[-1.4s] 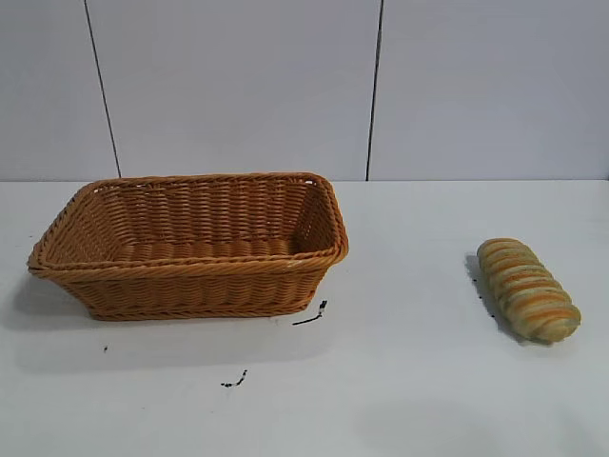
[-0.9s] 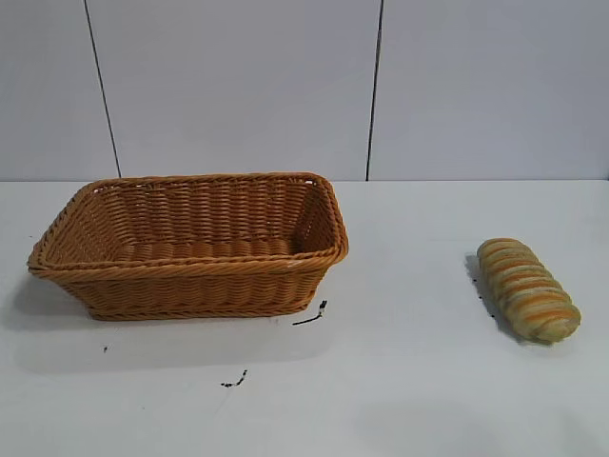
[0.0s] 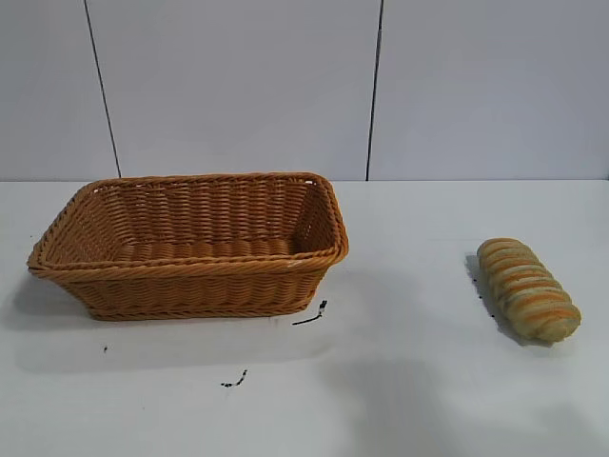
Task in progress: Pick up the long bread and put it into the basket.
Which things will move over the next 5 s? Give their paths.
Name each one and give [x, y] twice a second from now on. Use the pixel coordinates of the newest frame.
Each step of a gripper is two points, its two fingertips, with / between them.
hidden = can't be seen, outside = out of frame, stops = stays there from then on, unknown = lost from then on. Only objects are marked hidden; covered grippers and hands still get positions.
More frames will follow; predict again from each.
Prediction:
long striped bread: [528, 290] [528, 290] [528, 290] [528, 290] [528, 290] [528, 290] [527, 281] [506, 178] [409, 96] [238, 140] [204, 198]
black robot gripper: outside [549, 187]/[607, 181] [482, 234]/[574, 227] [476, 292]/[564, 286] [474, 292]/[557, 285] [475, 291]/[552, 284] [498, 277]/[539, 271] [490, 174]/[513, 168] [395, 98]/[415, 90] [230, 149]/[244, 138] [202, 215]/[213, 199]

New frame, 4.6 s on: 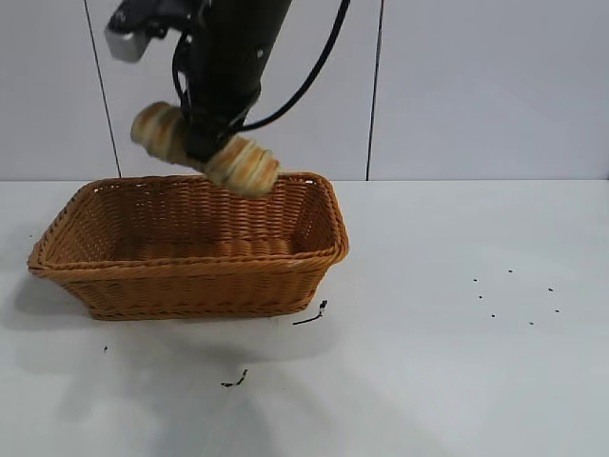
long striped bread: [205, 149] [203, 210] [181, 253] stops
black robot gripper: [198, 160]/[211, 149] [202, 226]/[213, 210] [185, 219]/[215, 191] [211, 134]/[267, 100] [351, 93]/[422, 91] [441, 89]/[515, 93] [487, 88]/[563, 94] outside outside outside outside

